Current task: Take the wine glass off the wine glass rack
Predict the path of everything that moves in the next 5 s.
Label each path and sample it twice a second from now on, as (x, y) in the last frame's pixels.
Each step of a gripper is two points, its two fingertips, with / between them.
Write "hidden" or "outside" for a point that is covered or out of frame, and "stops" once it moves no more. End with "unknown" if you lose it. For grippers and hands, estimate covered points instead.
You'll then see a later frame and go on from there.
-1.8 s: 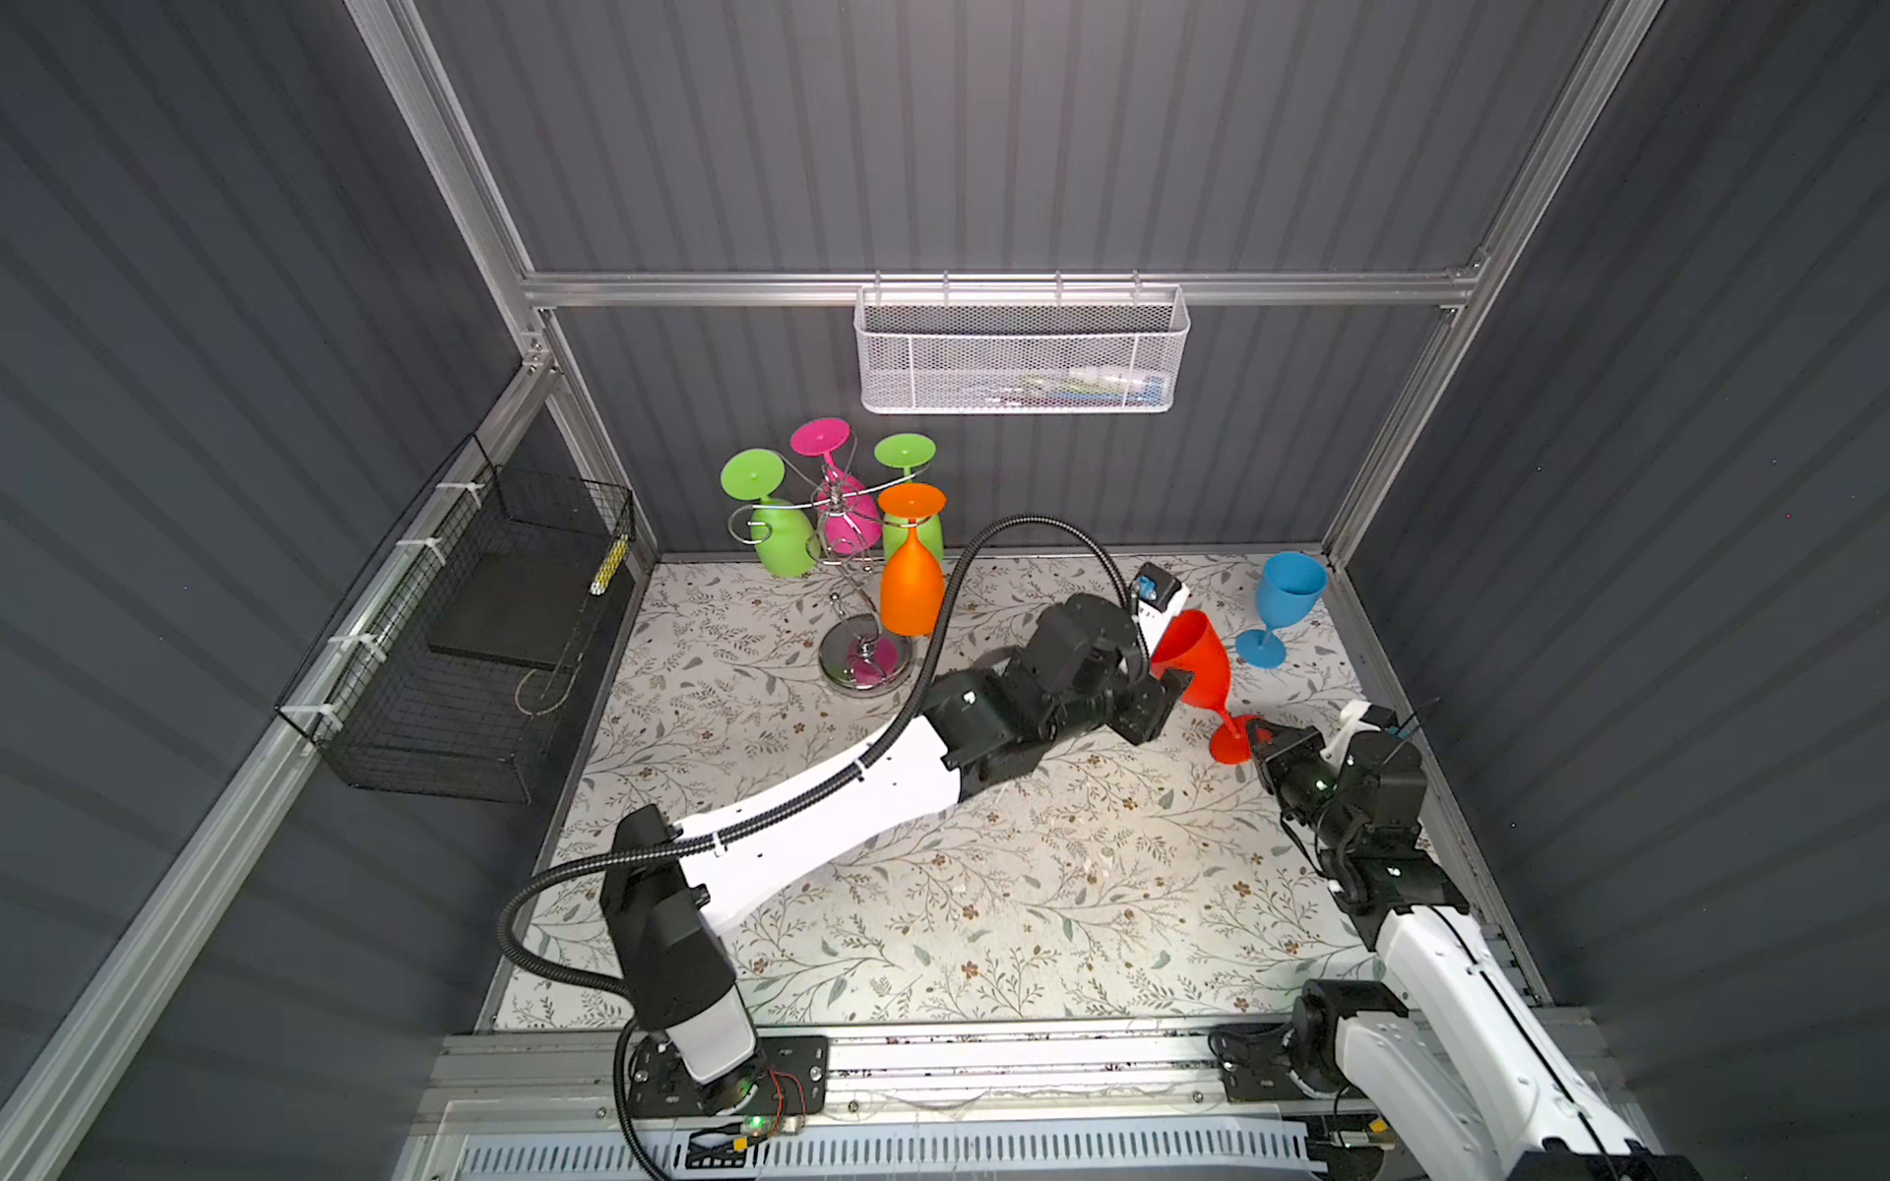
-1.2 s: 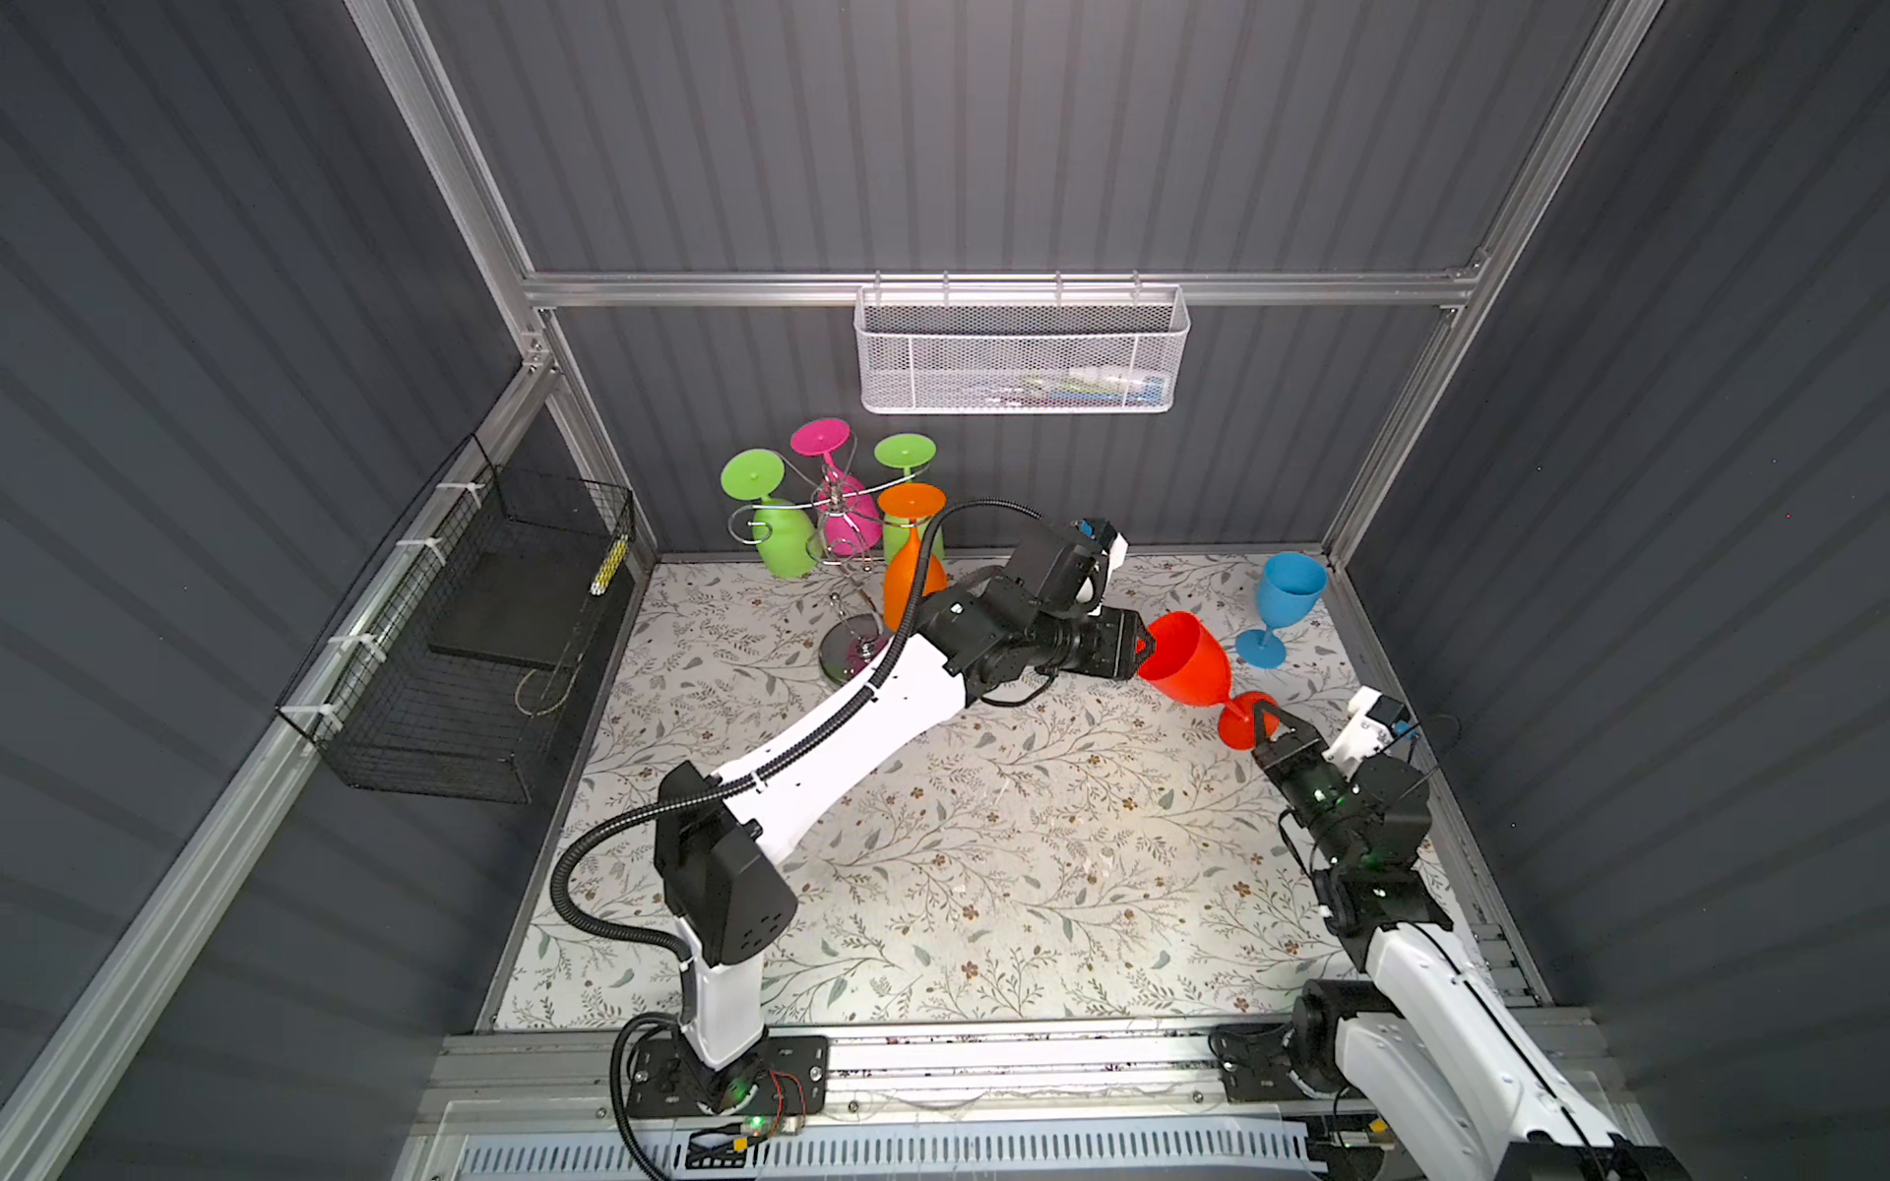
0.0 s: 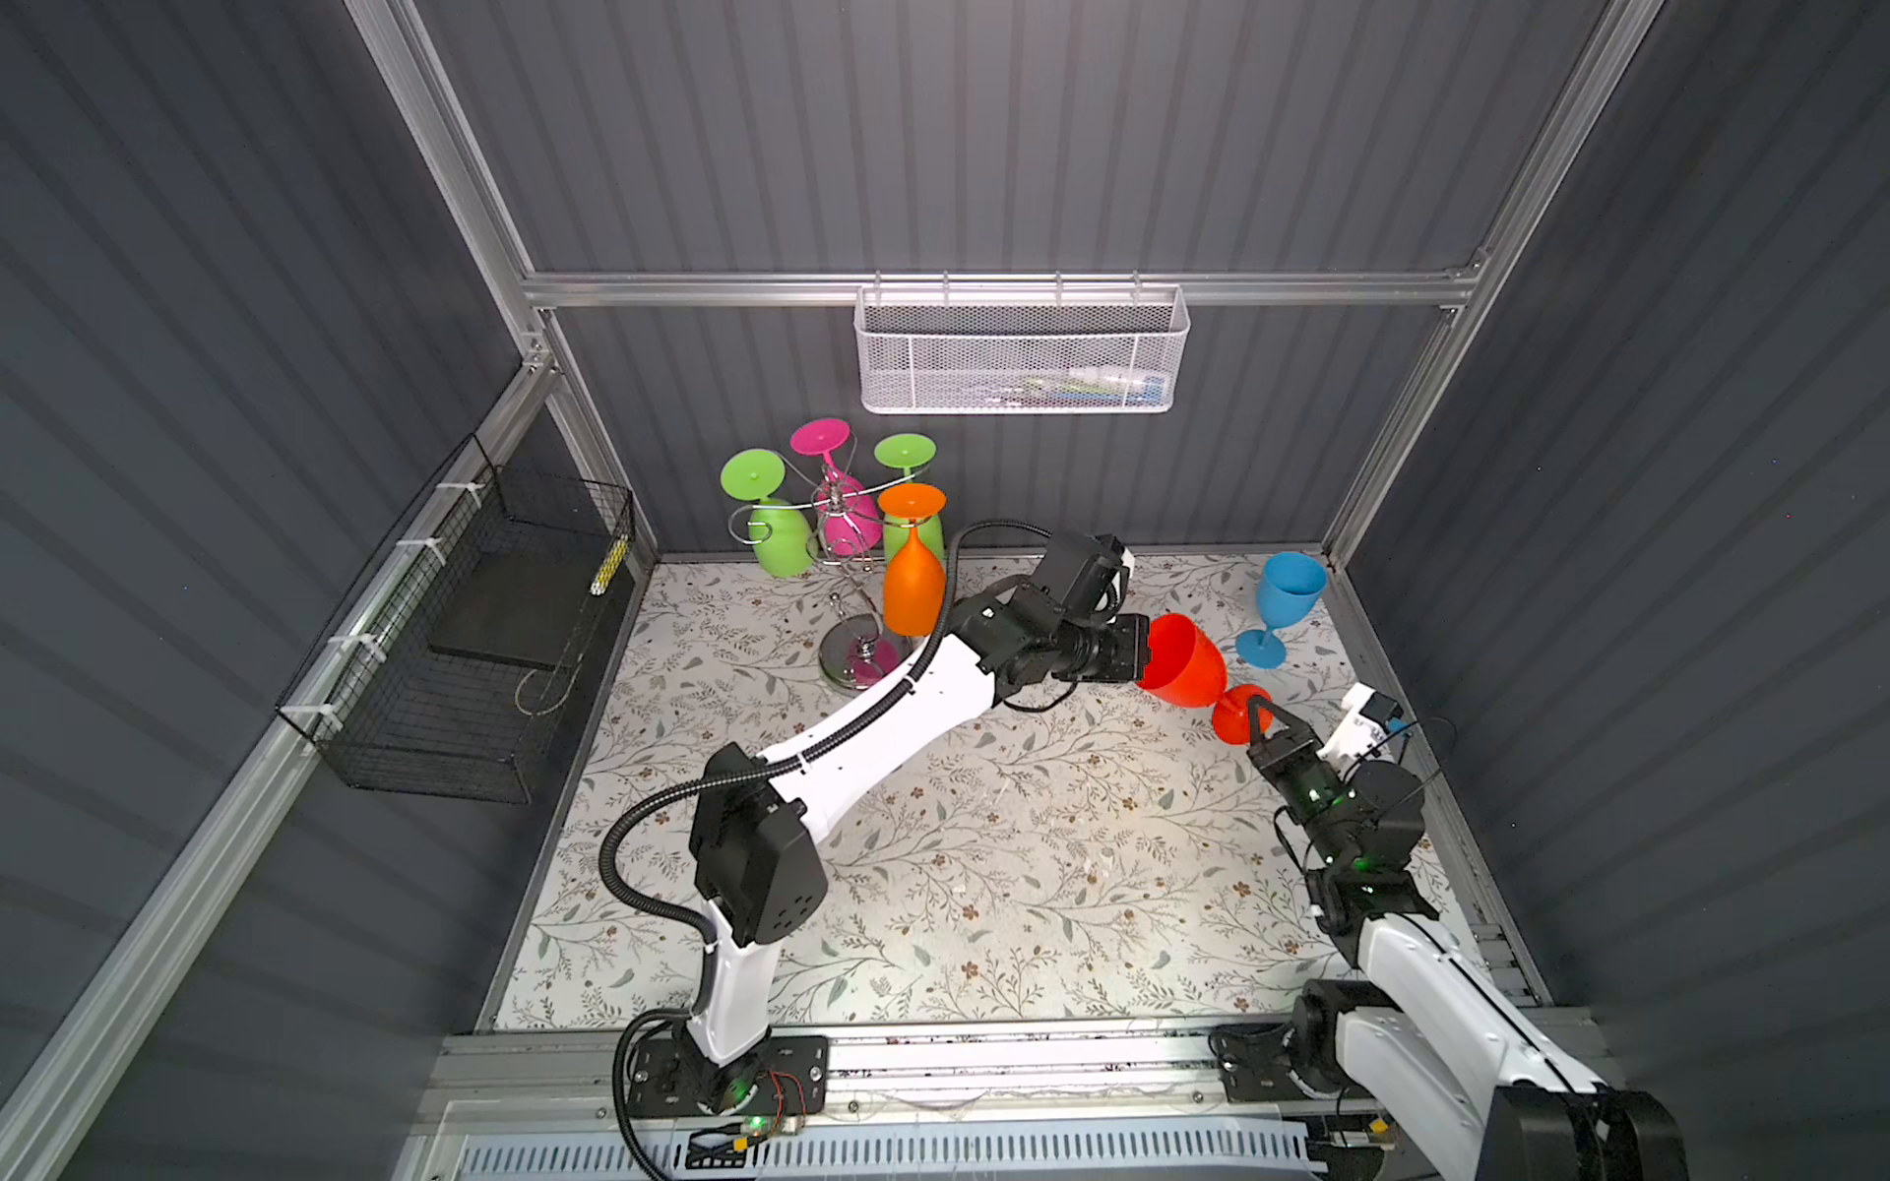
red wine glass: (1196, 667) (1172, 647) (1043, 626) (1014, 626) stops
left gripper: (1149, 641)/(1152, 653) (1146, 617)/(1149, 629) (1039, 599)/(1043, 611) (1019, 599)/(1022, 611) (1014, 593)/(1017, 605) (1019, 565)/(1030, 585) (1062, 510)/(1060, 558) (1074, 507)/(1061, 566) (925, 508)/(916, 568) (898, 554)/(885, 625) (881, 575)/(870, 647)
right gripper: (1261, 697)/(1249, 717) (1267, 676)/(1258, 732) (1237, 700)/(1232, 753) (1222, 705)/(1219, 758) (1218, 704)/(1215, 759) (1214, 698)/(1214, 755) (1212, 677)/(1214, 739) (1174, 629)/(1182, 692) (1050, 532)/(1065, 579) (985, 503)/(997, 543) (948, 492)/(963, 530)

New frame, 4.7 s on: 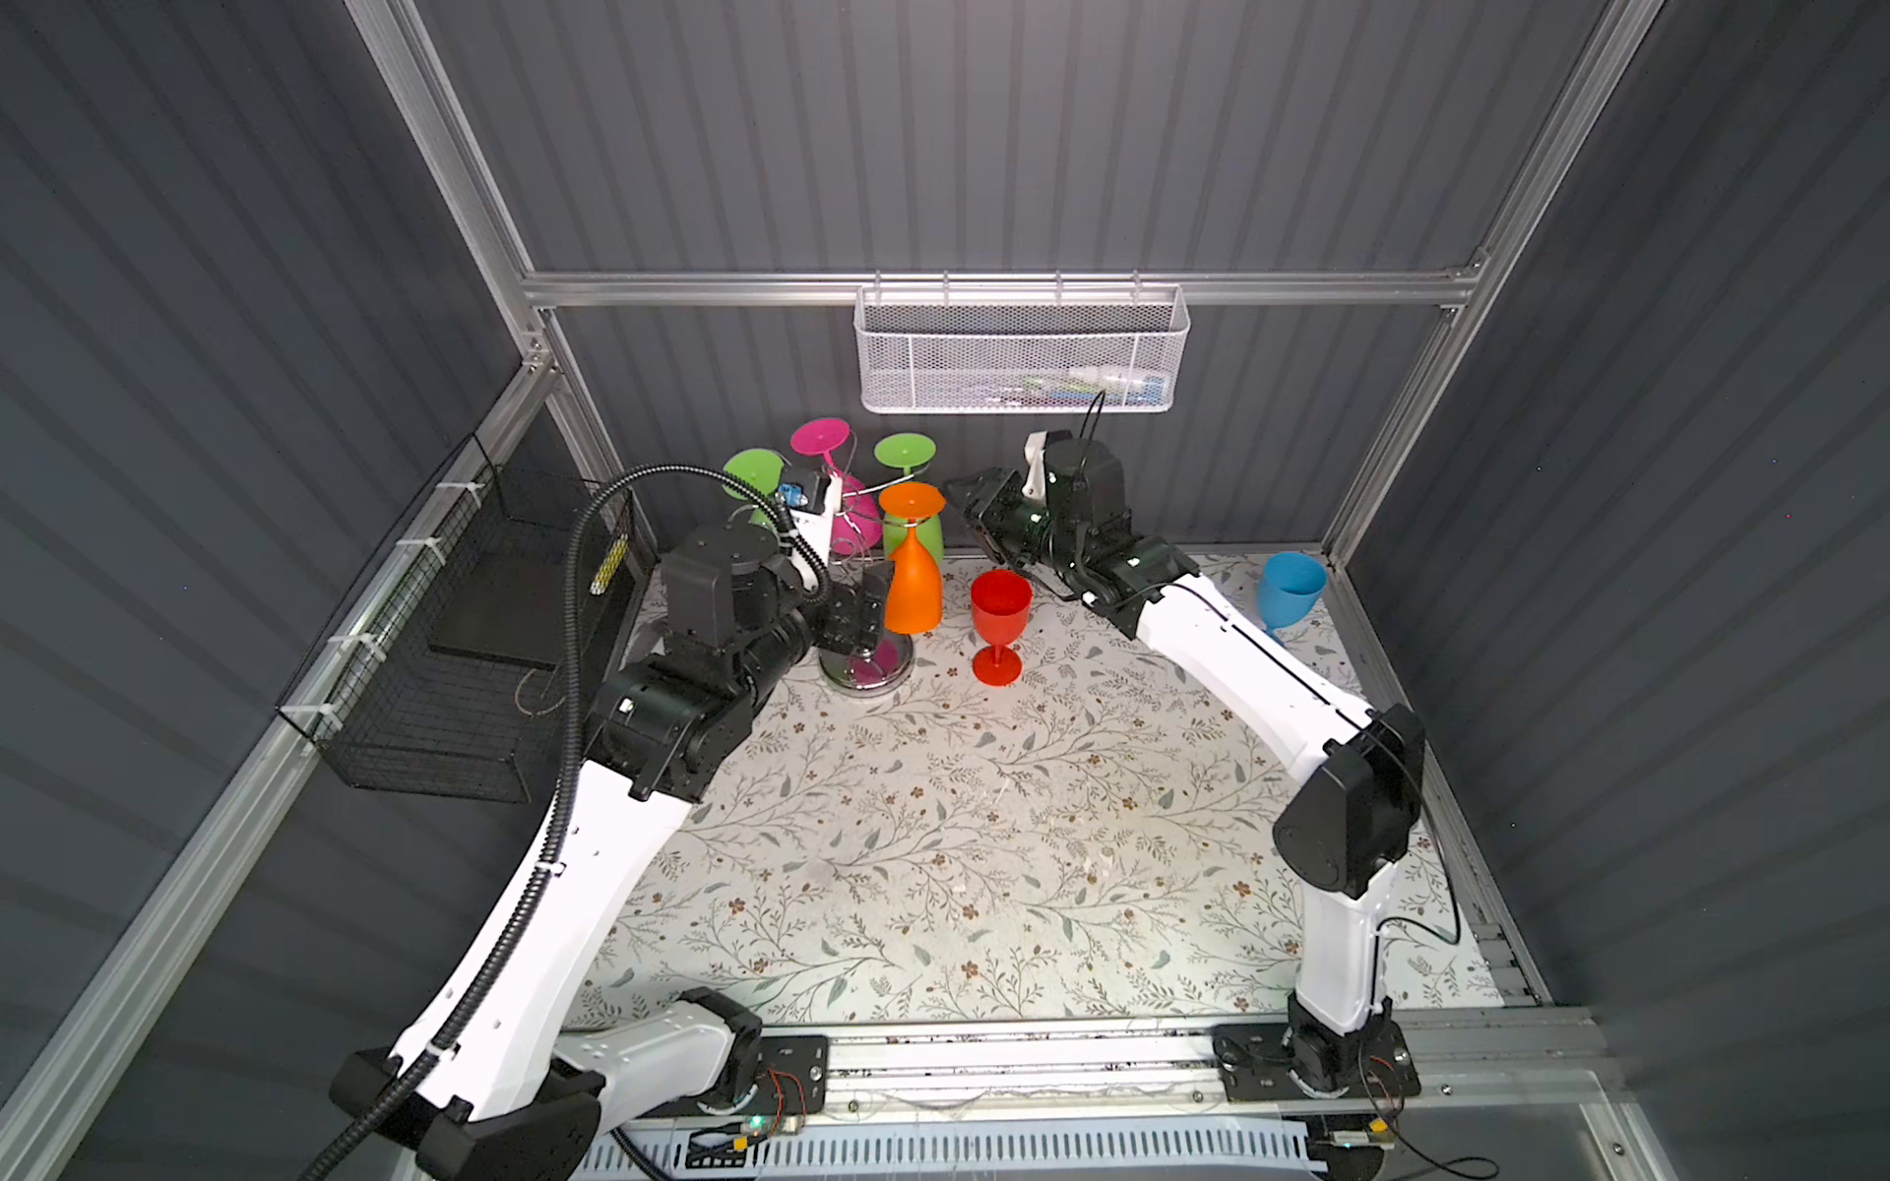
orange wine glass: (912, 567) (912, 567) (913, 567) (921, 559) (924, 553) (934, 552) (932, 554) (921, 558) (930, 551) (939, 544) (948, 537)
right gripper: (963, 493)/(974, 531) (946, 491)/(960, 528) (937, 488)/(950, 522) (931, 487)/(940, 509) (930, 487)/(937, 501) (942, 487)/(948, 499) (943, 493)/(948, 505) (933, 502)/(939, 514) (941, 493)/(947, 505) (949, 484)/(955, 496) (957, 475)/(963, 487)

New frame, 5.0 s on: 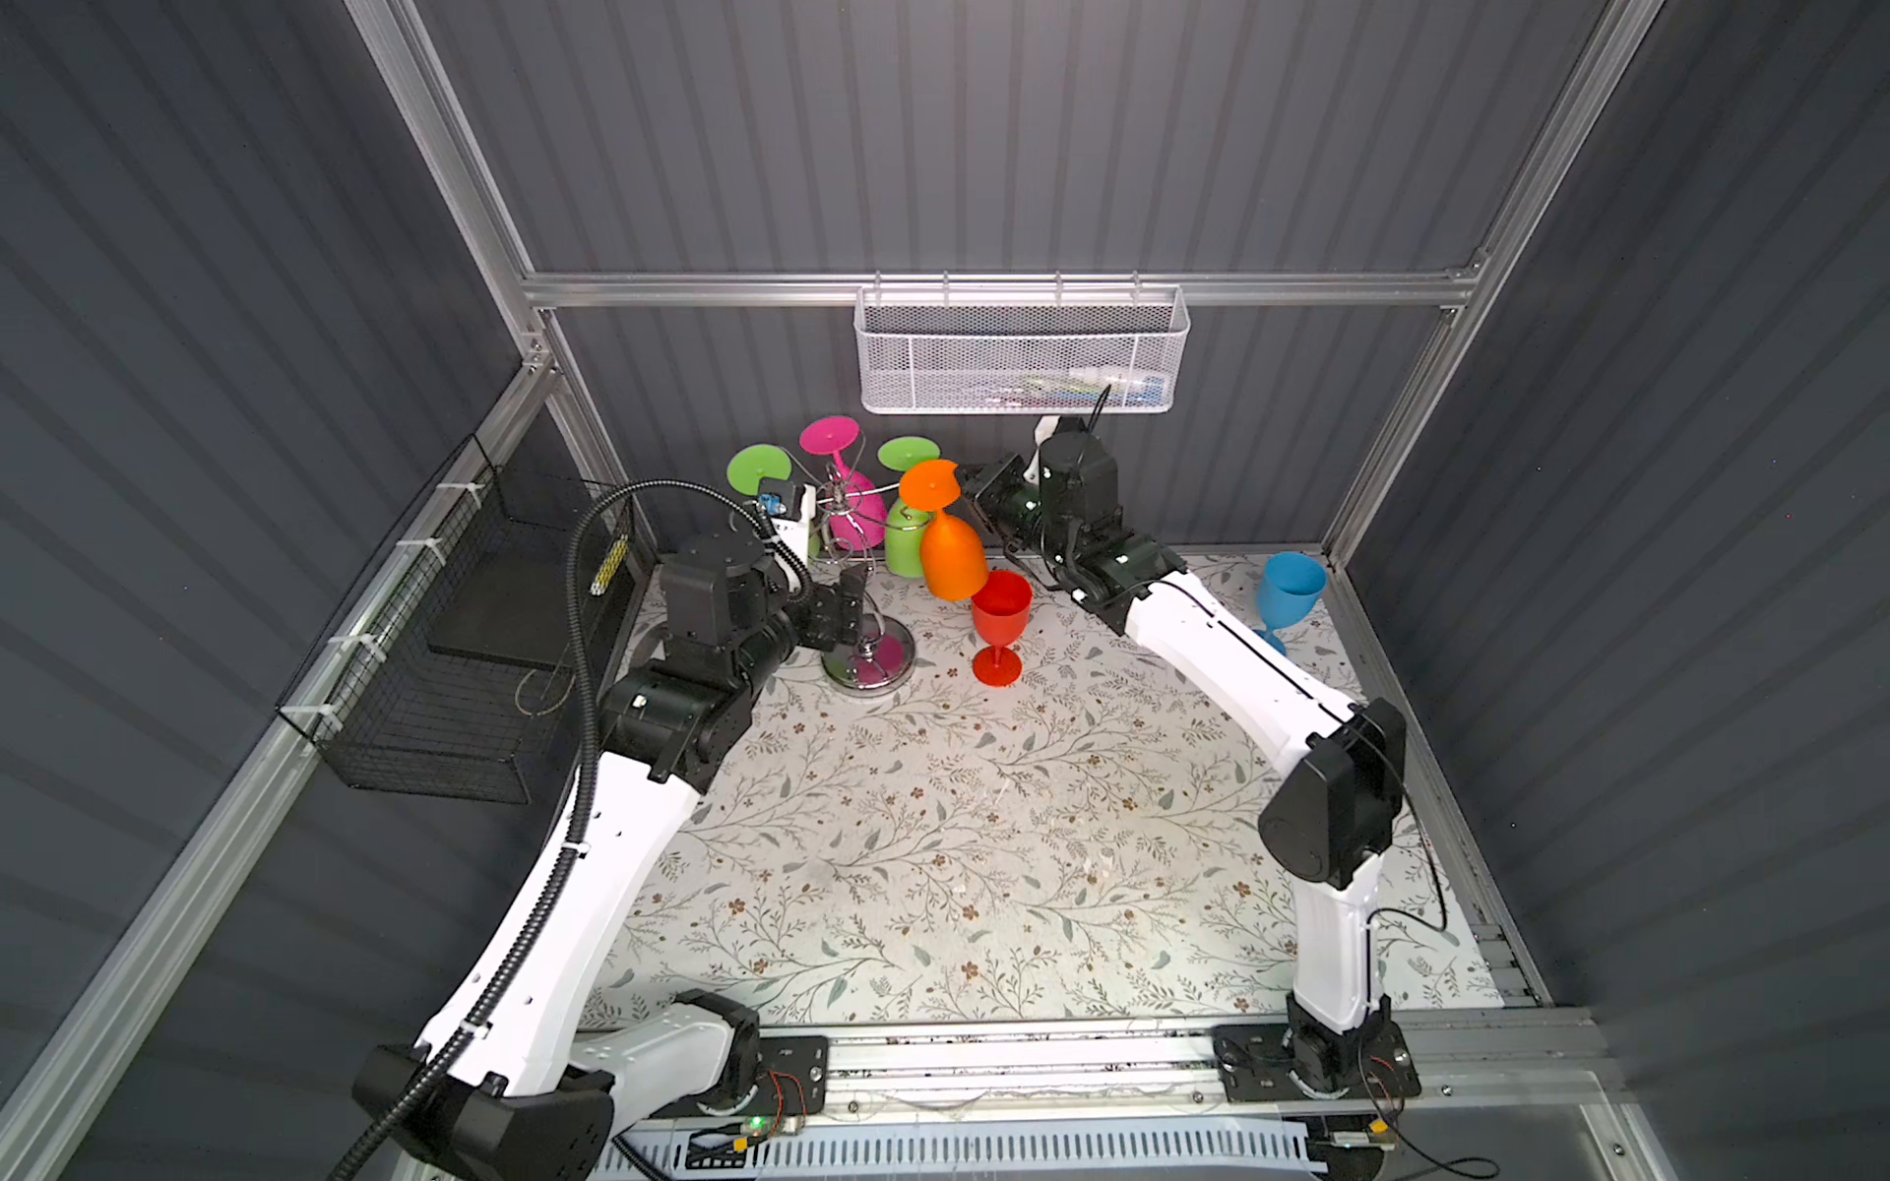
orange wine glass: (948, 537) (989, 555) (1039, 598) (1081, 655) (1077, 696) (1049, 715) (1028, 706) (1010, 706) stops
left gripper: (865, 567)/(856, 641) (870, 567)/(861, 641) (878, 562)/(869, 634) (865, 583)/(867, 642) (845, 651)/(863, 689) (867, 704)/(884, 730) (907, 732)/(921, 756) (927, 738)/(936, 779) (936, 747)/(936, 794) (942, 758)/(937, 797) (940, 777)/(940, 794)
right gripper: (957, 475)/(963, 487) (1007, 498)/(1013, 510) (1053, 555)/(1059, 567) (1074, 647)/(1079, 659) (1051, 731)/(1055, 742) (1011, 778)/(1017, 790) (983, 785)/(986, 794) (963, 791)/(963, 800) stops

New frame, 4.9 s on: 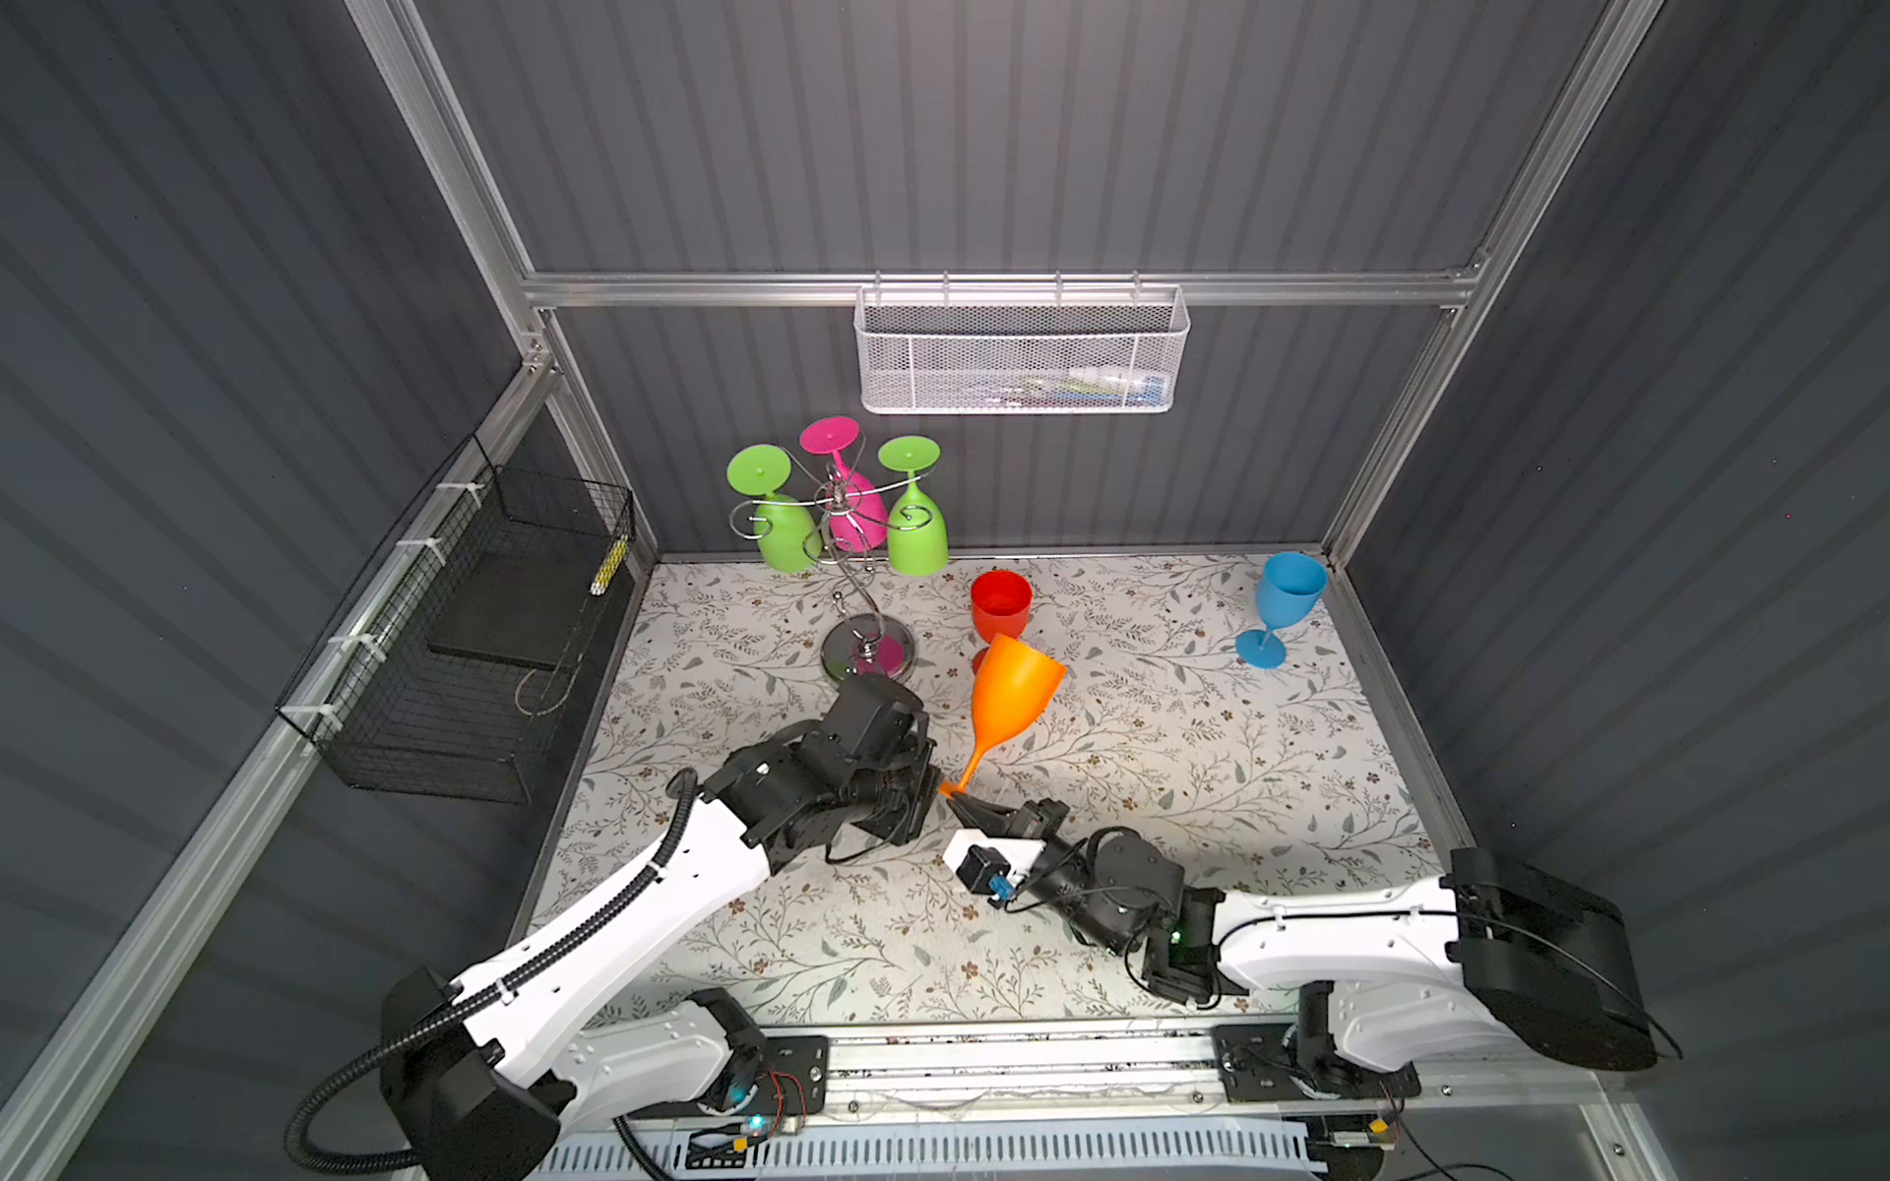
orange wine glass: (1007, 703) (998, 712) (1018, 721) (1064, 728) (1075, 732) (1107, 713) (1168, 646) (1188, 596) stops
left gripper: (942, 777)/(942, 794) (933, 777)/(933, 791) (946, 775)/(946, 790) (988, 757)/(979, 775) (1000, 747)/(985, 774) (994, 733)/(994, 765) (993, 716)/(1011, 755) (1009, 714)/(1012, 768) stops
right gripper: (951, 791)/(948, 803) (989, 762)/(954, 818) (1148, 679)/(1089, 724) (1135, 683)/(1096, 714) (1100, 706)/(1078, 728) (1122, 685)/(1110, 698) (1172, 609)/(1164, 622) (1182, 561)/(1172, 573) stops

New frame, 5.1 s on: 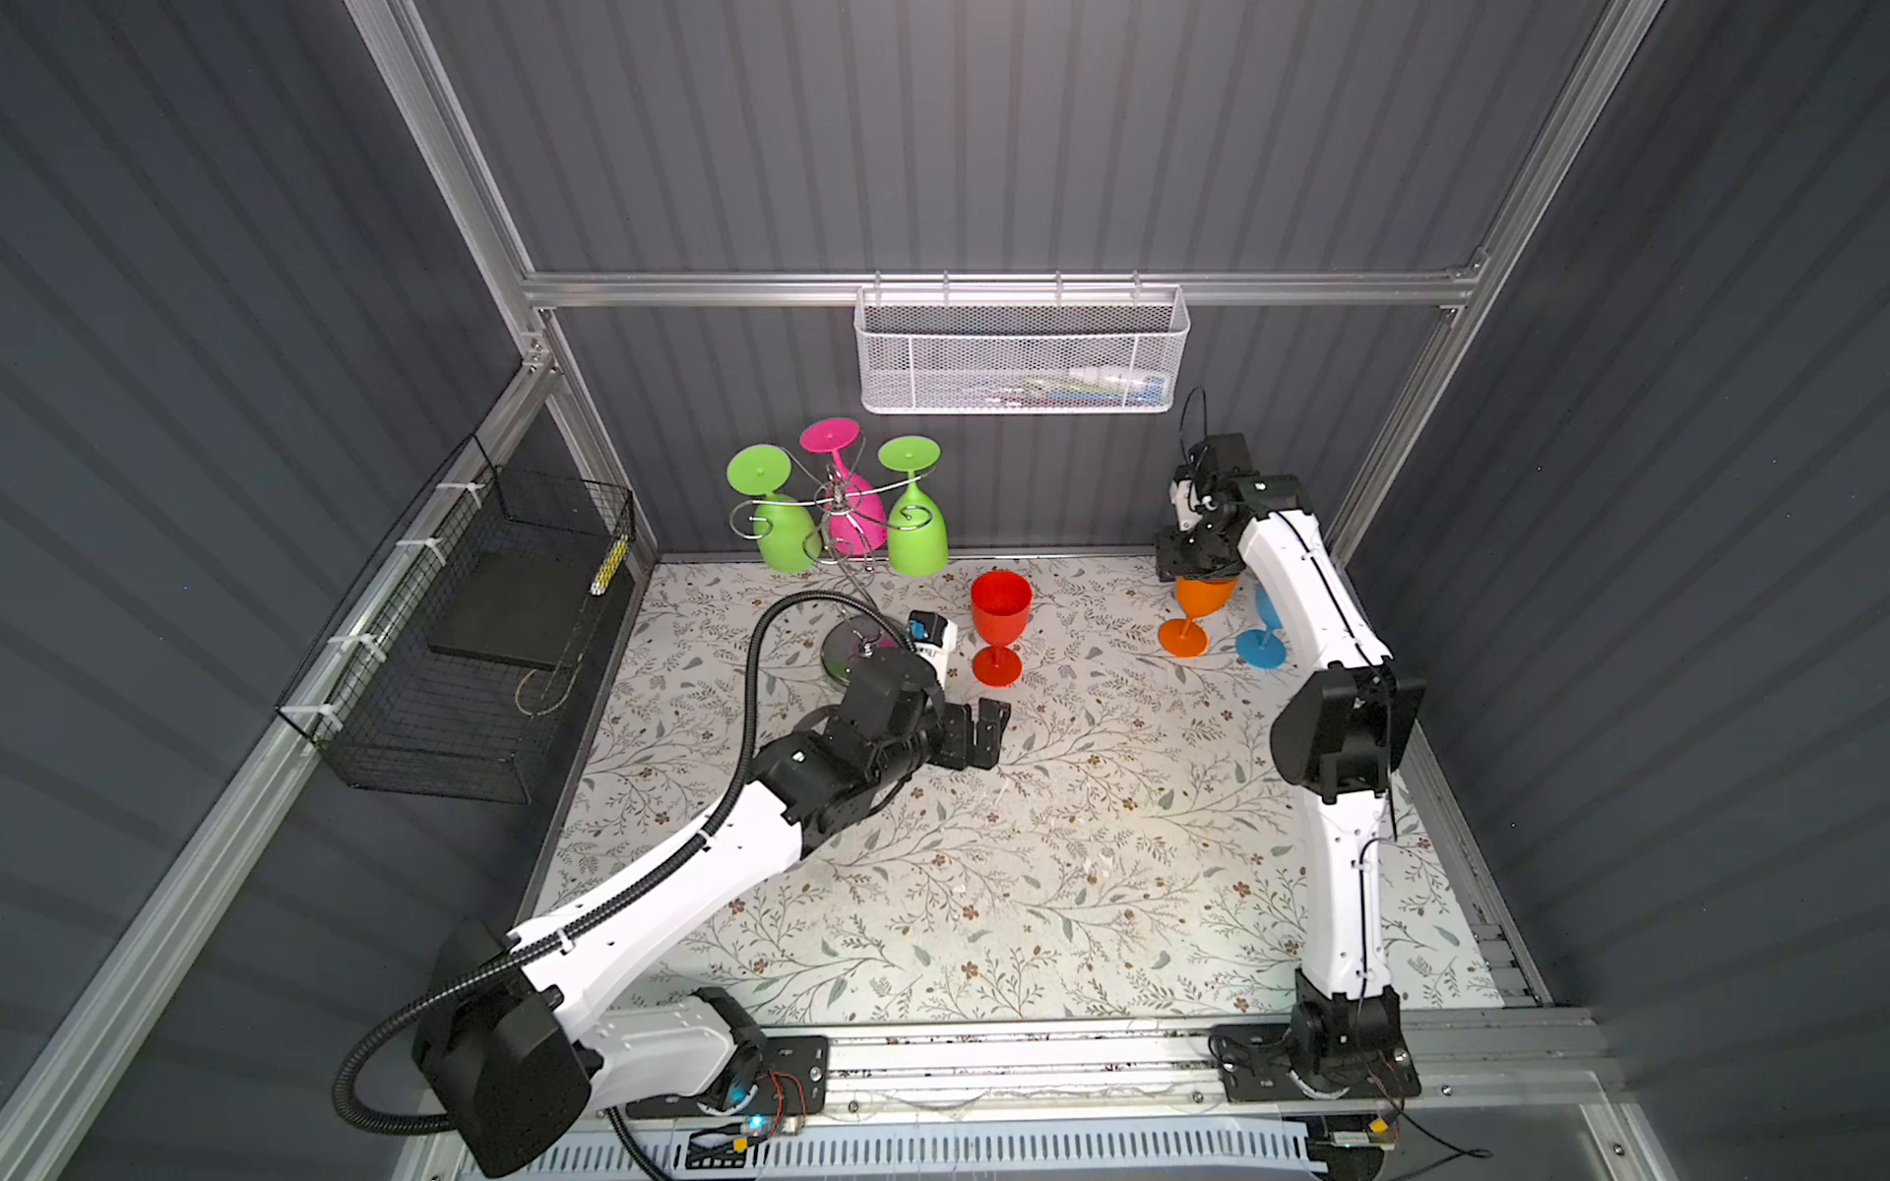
green wine glass: (916, 514) (916, 514) (916, 514) (913, 527) (901, 557) (889, 576) (889, 576) (889, 576) (891, 571) stops
pink wine glass: (847, 490) (847, 490) (847, 490) (855, 491) (870, 502) stops
left gripper: (1010, 703)/(995, 765) (930, 565)/(929, 630) (865, 482)/(863, 550) (829, 491)/(829, 561) (775, 529)/(789, 590) (749, 545)/(767, 598) (755, 569)/(775, 623) (767, 596)/(788, 650) (785, 605)/(797, 664) stops
right gripper: (1187, 564)/(1161, 573) (1150, 542)/(1132, 570) (1083, 542)/(1087, 588) (1045, 544)/(1061, 596) (1018, 544)/(1037, 596) (970, 512)/(992, 564) (939, 489)/(962, 545) (916, 495)/(944, 549) (902, 502)/(930, 546) (896, 502)/(918, 537) (895, 504)/(909, 524)

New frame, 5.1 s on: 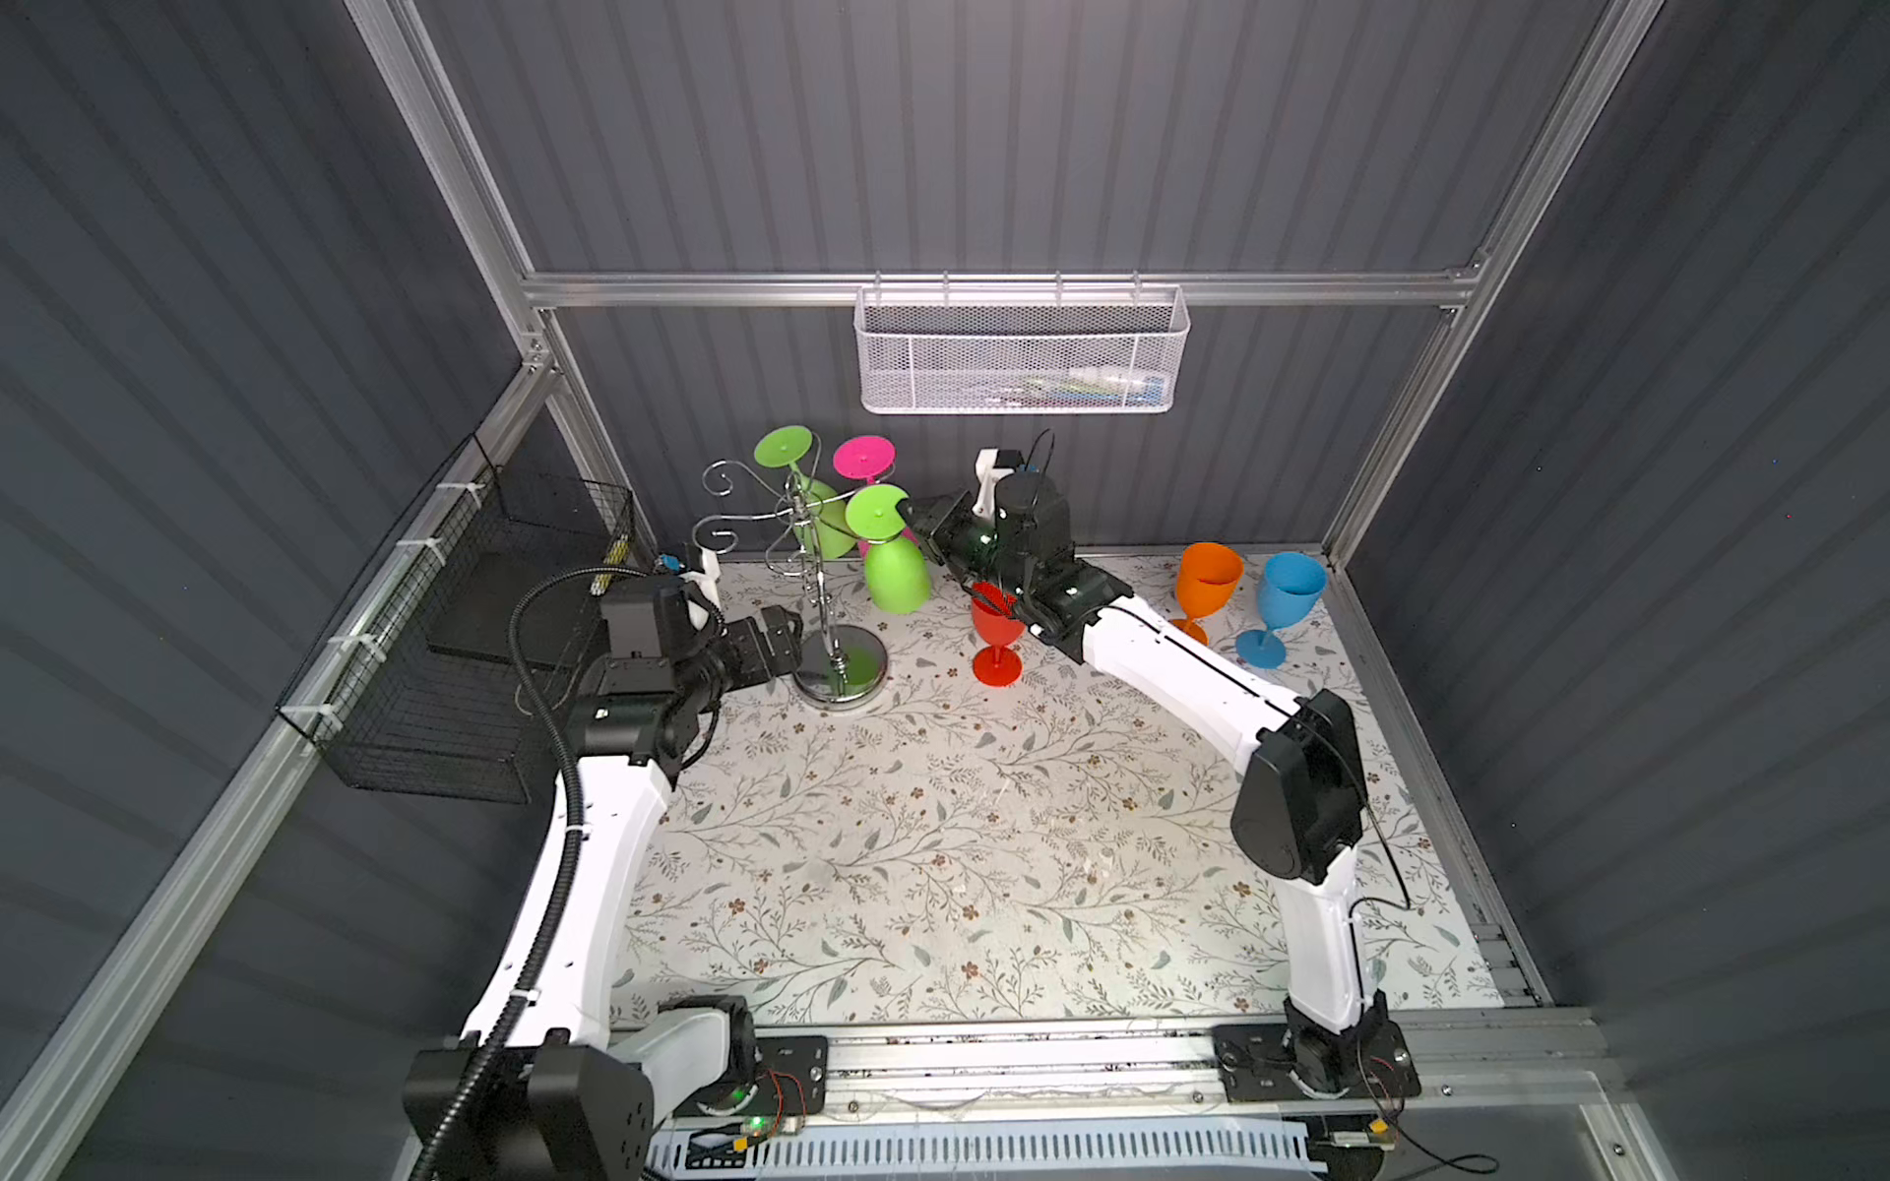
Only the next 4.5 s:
green wine glass: (889, 555) (898, 549) (894, 549) (889, 549) (874, 533) (893, 515) (937, 512) (996, 529) (1061, 558) (1121, 636)
left gripper: (794, 608)/(803, 667) (794, 608)/(803, 667) (796, 610)/(805, 667) (797, 611)/(806, 667) (797, 611)/(806, 667) (797, 611)/(806, 667) (797, 612)/(806, 669) (795, 613)/(806, 671) (790, 618)/(804, 675) (801, 658)/(819, 707)
right gripper: (895, 505)/(907, 520) (907, 499)/(912, 511) (901, 500)/(907, 512) (895, 502)/(901, 514) (881, 486)/(887, 498) (899, 470)/(904, 482) (946, 469)/(952, 481) (1010, 488)/(1016, 500) (1081, 526)/(1087, 537) (1134, 617)/(1139, 629)

